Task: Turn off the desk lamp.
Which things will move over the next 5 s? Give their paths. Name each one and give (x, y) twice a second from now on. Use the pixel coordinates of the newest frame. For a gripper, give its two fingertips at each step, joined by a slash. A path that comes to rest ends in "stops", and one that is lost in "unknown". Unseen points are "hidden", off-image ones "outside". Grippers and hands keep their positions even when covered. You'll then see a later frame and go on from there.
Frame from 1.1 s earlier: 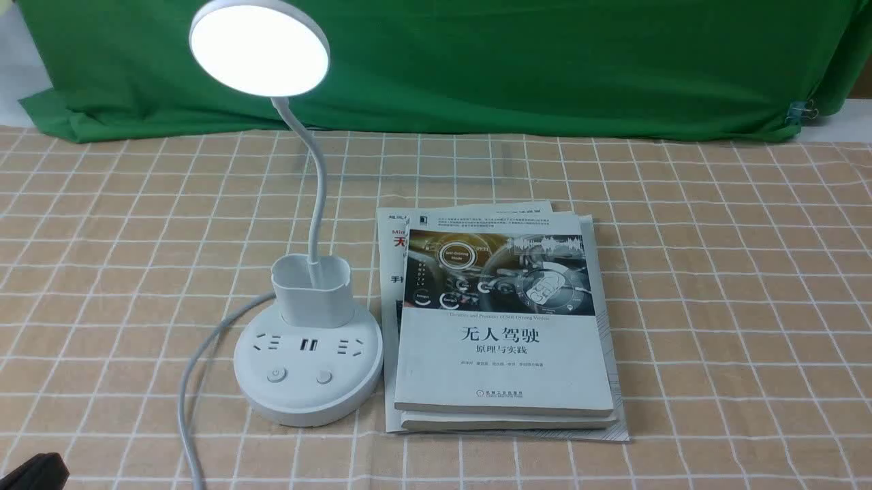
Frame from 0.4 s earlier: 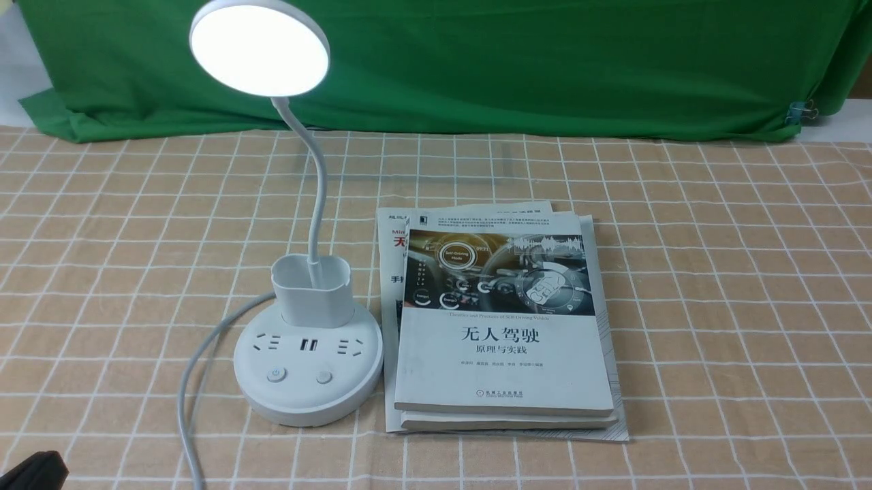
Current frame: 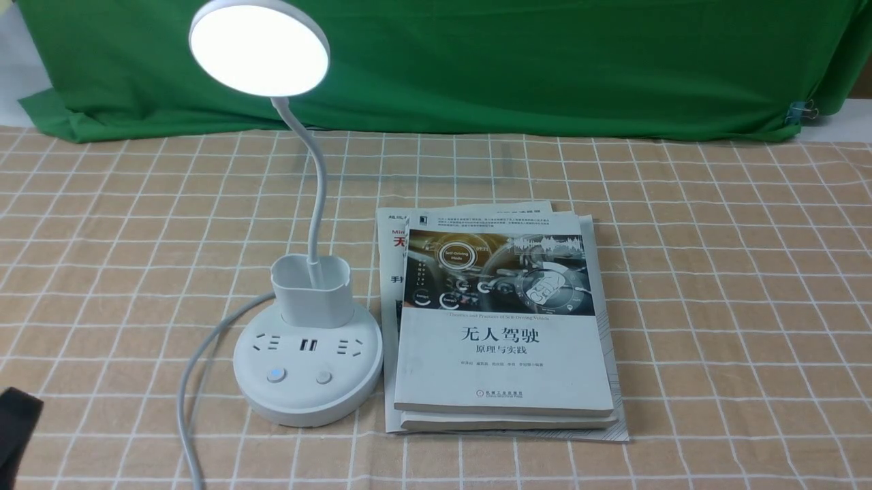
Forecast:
robot's left gripper: (4, 404)/(4, 404) (121, 440)/(122, 440) (257, 408)/(257, 408) (327, 367)/(327, 367) (330, 374)/(330, 374) (330, 380)/(330, 380) (330, 344)/(330, 344) (331, 380)/(331, 380) (332, 342)/(332, 342) (324, 351)/(324, 351) (203, 379)/(203, 379)

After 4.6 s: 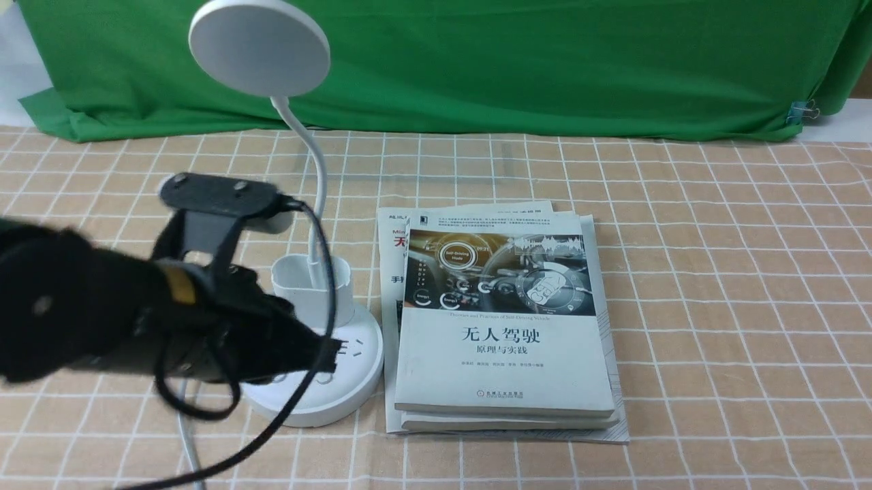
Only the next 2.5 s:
robot's left gripper: (302, 343)/(302, 343) (180, 401)/(180, 401) (165, 442)/(166, 442) (81, 413)/(82, 413) (13, 472)/(13, 472) (11, 473)/(12, 473)

